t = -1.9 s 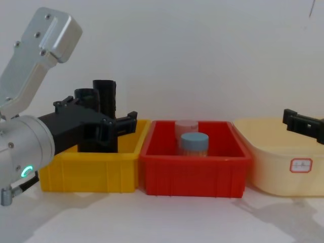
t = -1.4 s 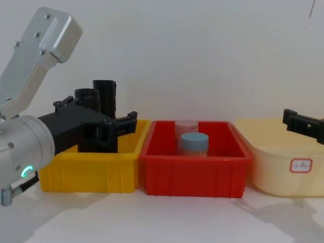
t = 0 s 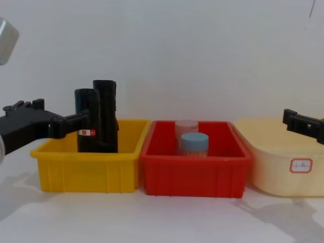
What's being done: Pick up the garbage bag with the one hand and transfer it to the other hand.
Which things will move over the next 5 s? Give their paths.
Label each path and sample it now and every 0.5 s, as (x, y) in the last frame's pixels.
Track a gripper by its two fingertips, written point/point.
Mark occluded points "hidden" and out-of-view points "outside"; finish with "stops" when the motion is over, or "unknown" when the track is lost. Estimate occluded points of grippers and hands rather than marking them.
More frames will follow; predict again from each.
black garbage bag roll with label: (89, 132) (89, 132) (89, 132) (89, 132) (89, 132) (85, 132) (66, 114) (68, 69) (102, 37) (145, 23) (189, 26)
robot's left gripper: (43, 101)/(86, 112) (42, 100)/(82, 111) (60, 102)/(99, 113) (69, 102)/(106, 112) (73, 103)/(107, 112) (75, 104)/(95, 108) (58, 84)/(75, 88) (60, 37)/(77, 43) outside/(111, 3) outside outside

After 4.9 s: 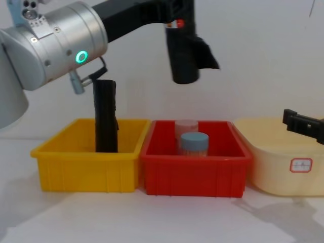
black garbage bag roll with label: (181, 24) (222, 32) (256, 37) (257, 32) (252, 25) (250, 24) stops
robot's left gripper: outside outside (246, 1)/outside outside outside outside stops
robot's right gripper: (284, 116)/outside (284, 116)/outside (284, 116)/outside (284, 116)/outside (283, 116)/outside (267, 112)/(311, 96) (251, 105)/(291, 84) (250, 102)/(289, 78) (246, 91)/(284, 67) (241, 83)/(278, 58) (237, 76)/(275, 51)

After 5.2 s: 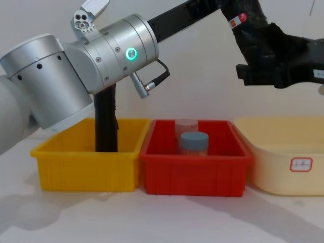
black garbage bag roll with label: (249, 23) (248, 22) (246, 19) (258, 19) (290, 30) (319, 71) (305, 148) stops
robot's left gripper: outside outside outside outside outside outside outside (196, 3)/outside (145, 28)/(179, 16) (110, 59)/(144, 51) (100, 69)/(134, 63)
robot's right gripper: (237, 71)/(275, 48) (242, 60)/(266, 47) (236, 51)/(259, 41) (241, 44)/(263, 35) (277, 55)/(299, 46) outside outside (313, 87)/outside (263, 76)/(293, 67) (228, 86)/(256, 77) (214, 106)/(241, 95)

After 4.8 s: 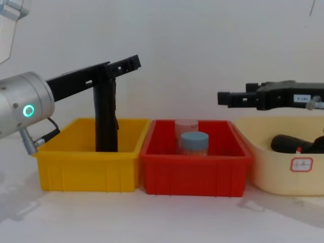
robot's left gripper: (103, 66)/(137, 59) (98, 72)/(133, 65) (97, 73)/(131, 66) stops
robot's right gripper: (218, 98)/(245, 88) (208, 123)/(234, 110) (199, 150)/(222, 133) (197, 153)/(218, 136) (195, 150)/(217, 132) (194, 133)/(216, 116) (191, 130)/(213, 113) (186, 141)/(206, 123) (188, 144)/(207, 127) (185, 147)/(204, 130) (185, 143)/(198, 133)

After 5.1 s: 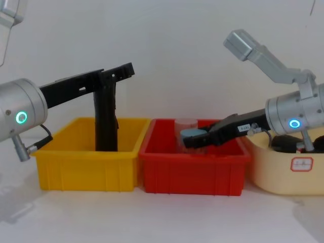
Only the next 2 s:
toothpick jar with blue lid: (193, 152) (201, 122) (250, 90) (293, 115) (264, 153)
robot's right gripper: (185, 143)/(198, 132) (192, 112)/(206, 102) (242, 78)/(258, 68) (284, 103)/(303, 94) (286, 111)/(315, 98)

